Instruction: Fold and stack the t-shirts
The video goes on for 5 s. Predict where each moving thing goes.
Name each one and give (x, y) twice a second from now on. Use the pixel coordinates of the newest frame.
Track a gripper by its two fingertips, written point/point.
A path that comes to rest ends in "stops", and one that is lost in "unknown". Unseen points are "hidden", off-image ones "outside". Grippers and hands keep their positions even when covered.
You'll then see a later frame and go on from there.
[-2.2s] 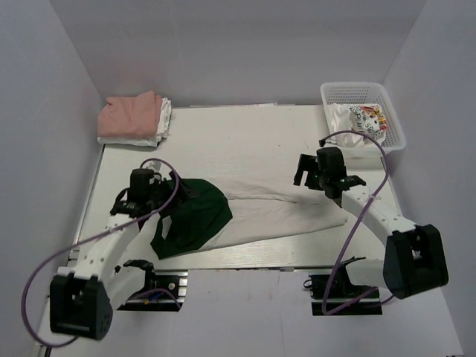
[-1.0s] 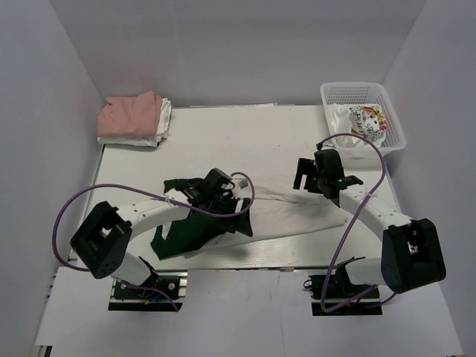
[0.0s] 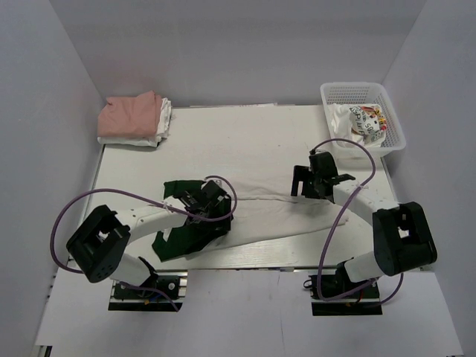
white and green Charlie Brown t-shirt: (243, 214) (245, 213) (247, 207) (247, 203) (245, 201) (245, 201) (245, 192) (249, 179) (253, 175) stops
robot's left gripper: (204, 228)/(229, 229) (196, 202)/(222, 198) (189, 212)/(213, 205) (184, 209)/(207, 202) (179, 199)/(202, 193) (182, 193)/(205, 185) (192, 176)/(214, 170) (239, 117)/(255, 109) (248, 111)/(261, 103) (236, 86)/(257, 84) (218, 247)/(239, 246)
robot's right gripper: (293, 191)/(314, 194) (293, 189)/(315, 192) (296, 175)/(318, 178) (304, 169)/(326, 171) (298, 161)/(319, 160) (292, 165)/(312, 166) (290, 179)/(311, 182) (259, 250)/(273, 239) (255, 245)/(268, 230) (268, 225)/(289, 221) (278, 228)/(301, 228)

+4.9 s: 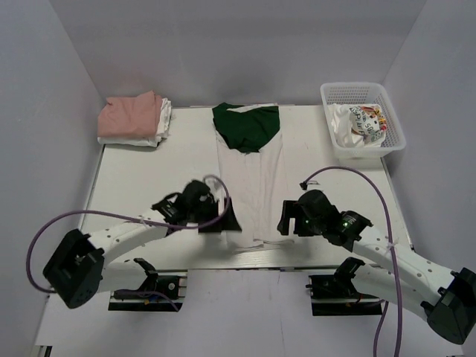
white and green Charlie Brown t-shirt: (252, 176) (252, 176) (252, 176) (251, 171) (251, 156) (251, 152) (251, 149) (251, 149) (251, 149) (251, 149) (249, 157)
robot's left gripper: (221, 230)/(241, 229) (227, 248)/(243, 250) (228, 253)/(235, 254) (233, 234)/(233, 234) (233, 180)/(233, 180) (229, 155)/(229, 155) (227, 148)/(227, 148) (208, 148)/(230, 144) (212, 190)/(233, 187) (223, 191)/(233, 189) (229, 201)/(229, 201)
robot's right gripper: (278, 226)/(301, 226) (279, 239)/(301, 239) (284, 244)/(294, 244) (288, 227)/(288, 227) (282, 172)/(282, 172) (278, 151)/(278, 151) (277, 144)/(278, 144) (267, 140)/(288, 144) (280, 173)/(301, 177) (286, 183)/(292, 185) (287, 191)/(287, 191)

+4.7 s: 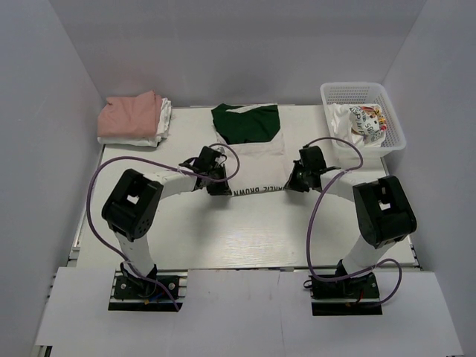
white and green Charlie Brown t-shirt: (251, 149) (248, 163) (251, 173) (248, 170) (245, 164) (244, 161) (244, 161) (244, 161) (244, 161) (245, 160) (238, 157)
robot's left gripper: (229, 193)/(231, 193) (231, 204)/(231, 204) (227, 176)/(227, 176) (213, 155)/(213, 155) (210, 145)/(210, 145) (193, 136)/(214, 125) (216, 142)/(235, 135) (210, 152)/(230, 144) (203, 151)/(224, 146) (208, 163)/(228, 160) (216, 156)/(217, 156)
robot's right gripper: (287, 186)/(287, 186) (290, 192)/(290, 192) (290, 166)/(290, 166) (276, 136)/(276, 136) (267, 131)/(267, 131) (257, 116)/(273, 121) (249, 141)/(262, 145) (249, 151)/(262, 152) (259, 145)/(273, 140) (265, 154)/(281, 150) (273, 157)/(293, 153)

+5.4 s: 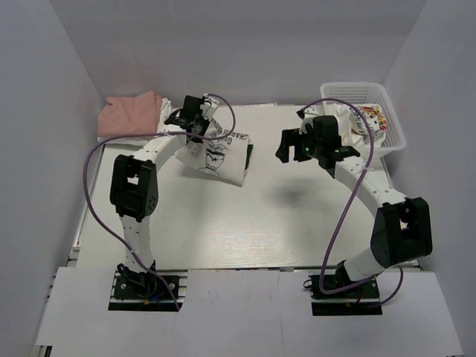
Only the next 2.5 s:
white and green Charlie Brown t-shirt: (218, 153) (172, 118) (155, 106) (146, 106) (142, 111) (142, 111)
robot's left gripper: (195, 134)/(196, 135) (159, 94)/(161, 95) (134, 75)/(136, 76) (112, 90)/(114, 90) (94, 104)/(114, 108) (89, 101)/(114, 98)
robot's right gripper: (277, 153)/(297, 149) (277, 155)/(297, 152) (275, 157)/(295, 154) (272, 157)/(291, 154) (269, 160)/(288, 158) (271, 163)/(289, 160)

